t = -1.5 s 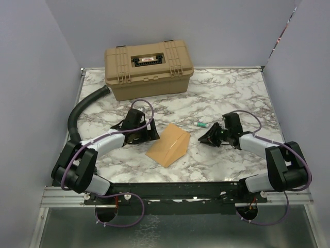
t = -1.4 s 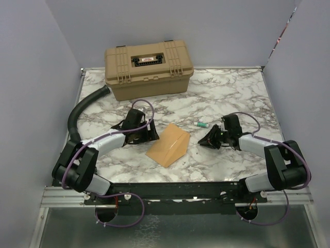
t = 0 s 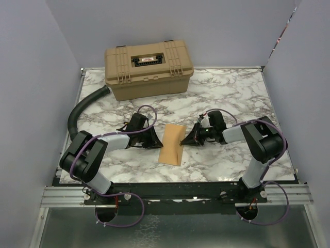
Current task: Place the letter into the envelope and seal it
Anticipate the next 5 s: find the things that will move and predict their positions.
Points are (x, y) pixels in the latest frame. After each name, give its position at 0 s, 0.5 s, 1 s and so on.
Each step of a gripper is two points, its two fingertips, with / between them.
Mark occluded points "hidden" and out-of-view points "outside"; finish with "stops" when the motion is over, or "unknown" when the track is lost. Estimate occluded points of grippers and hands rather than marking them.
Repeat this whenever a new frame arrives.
robot's left gripper: (161, 147)/(163, 146) (162, 147)/(164, 146) (162, 146)/(164, 146) (162, 146)/(163, 146) (162, 146)/(163, 146) (161, 146)/(162, 145) (159, 143)/(161, 142) (171, 133)/(172, 133) (178, 139)/(178, 139) (176, 142)/(176, 142) (175, 137)/(175, 137)
robot's right gripper: (182, 142)/(182, 143) (180, 143)/(180, 143) (178, 144)/(178, 144) (177, 142)/(178, 142) (175, 141)/(178, 140) (175, 142)/(178, 141) (178, 141)/(180, 140) (181, 139)/(181, 139) (179, 144)/(180, 144) stops

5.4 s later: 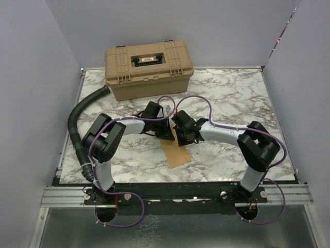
robot's left gripper: (174, 140)/(174, 140) (175, 147)/(175, 147) (174, 147)/(174, 147) (166, 141)/(166, 141) (174, 129)/(174, 129) (173, 133)/(173, 133) stops
robot's right gripper: (180, 144)/(181, 144) (180, 144)/(180, 144) (180, 144)/(180, 144) (180, 144)/(180, 144) (179, 143)/(180, 142) (175, 138)/(177, 137) (174, 138)/(174, 138) (173, 139)/(173, 139) (172, 140)/(173, 140) (171, 142)/(171, 142) (171, 145)/(171, 145)

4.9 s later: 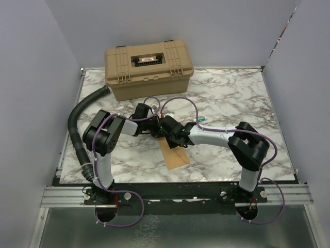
robot's left gripper: (171, 134)/(171, 134) (171, 134)/(171, 134) (171, 134)/(171, 134) (171, 134)/(171, 134) (171, 134)/(171, 134) (171, 134)/(171, 134) (171, 134)/(171, 134) (167, 128)/(172, 125) (151, 115)/(164, 109) (129, 105)/(146, 101) (128, 107)/(145, 102)
robot's right gripper: (171, 145)/(171, 145) (173, 149)/(173, 149) (173, 141)/(173, 141) (173, 142)/(174, 142) (175, 148)/(176, 148) (176, 150)/(176, 150) (181, 157)/(181, 157) (191, 126)/(193, 126) (202, 113)/(206, 115) (202, 115)/(207, 116) (204, 116)/(208, 118)

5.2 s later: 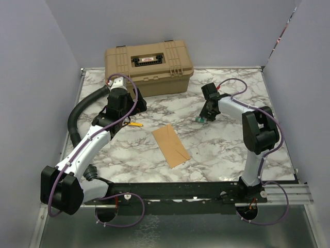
green and white glue stick: (200, 120) (199, 122) (198, 125) (197, 125) (193, 119) (181, 99) (177, 90) (175, 90) (173, 91) (171, 88) (171, 85)
robot's left gripper: (128, 107)/(145, 102) (128, 107)/(145, 102) (127, 107)/(143, 102) (126, 108)/(143, 102) (131, 108)/(147, 103) (154, 93)/(164, 92) (175, 93)/(179, 95) (180, 94)/(181, 95) (179, 93)/(179, 93) (176, 87)/(176, 87) (176, 83)/(176, 83)
robot's right gripper: (203, 117)/(207, 119) (202, 116)/(210, 118) (199, 125)/(204, 121) (198, 128)/(202, 125) (199, 128)/(200, 127) (182, 105)/(183, 105) (178, 101)/(178, 101) (177, 104)/(177, 104) (179, 101)/(178, 100) (178, 94)/(176, 95) (176, 92)/(174, 92)

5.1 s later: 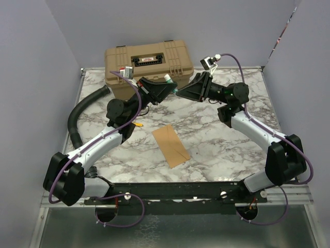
green and white glue stick: (171, 84) (169, 82) (166, 78) (166, 79) (161, 76) (162, 75) (161, 76) (159, 76) (156, 78) stops
robot's left gripper: (176, 82)/(176, 83) (175, 82)/(175, 82) (170, 76)/(170, 76) (168, 77)/(169, 77) (165, 74)/(166, 74) (166, 72)/(167, 72) (166, 75)/(166, 75) (163, 72)/(163, 72) (160, 77)/(161, 76) (160, 78)/(161, 77) (161, 81)/(163, 80)
robot's right gripper: (176, 93)/(174, 93) (172, 94)/(172, 94) (170, 85)/(170, 84) (166, 92)/(176, 84) (176, 92)/(178, 86) (171, 88)/(167, 87) (167, 85)/(165, 84) (160, 82)/(160, 82) (160, 85)/(160, 85) stops

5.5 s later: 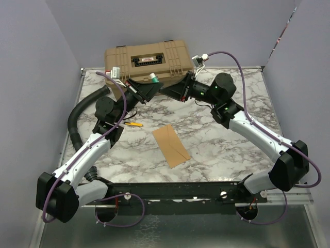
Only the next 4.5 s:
green and white glue stick: (156, 82) (147, 90) (140, 97) (141, 98) (142, 97) (143, 97) (149, 100) (159, 105) (163, 109) (164, 110)
small translucent glue cap: hidden hidden (199, 117) (199, 117) (199, 117) (199, 117) (194, 114) (181, 106) (173, 104) (171, 104)
robot's left gripper: (162, 83)/(163, 83) (146, 94)/(148, 93) (144, 100)/(146, 100) (145, 100)/(147, 99) (146, 99)/(148, 99) (148, 99)/(149, 99) (153, 102)/(155, 103) (163, 108)/(164, 110) (166, 112)/(167, 114) (168, 112)/(169, 115)
robot's right gripper: (161, 89)/(161, 88) (182, 95)/(195, 97) (195, 110)/(206, 112) (196, 114)/(202, 114) (197, 116)/(202, 116) (198, 116)/(200, 116) (196, 114)/(197, 114) (183, 104)/(183, 104) (177, 103)/(177, 103) (174, 105)/(174, 104)

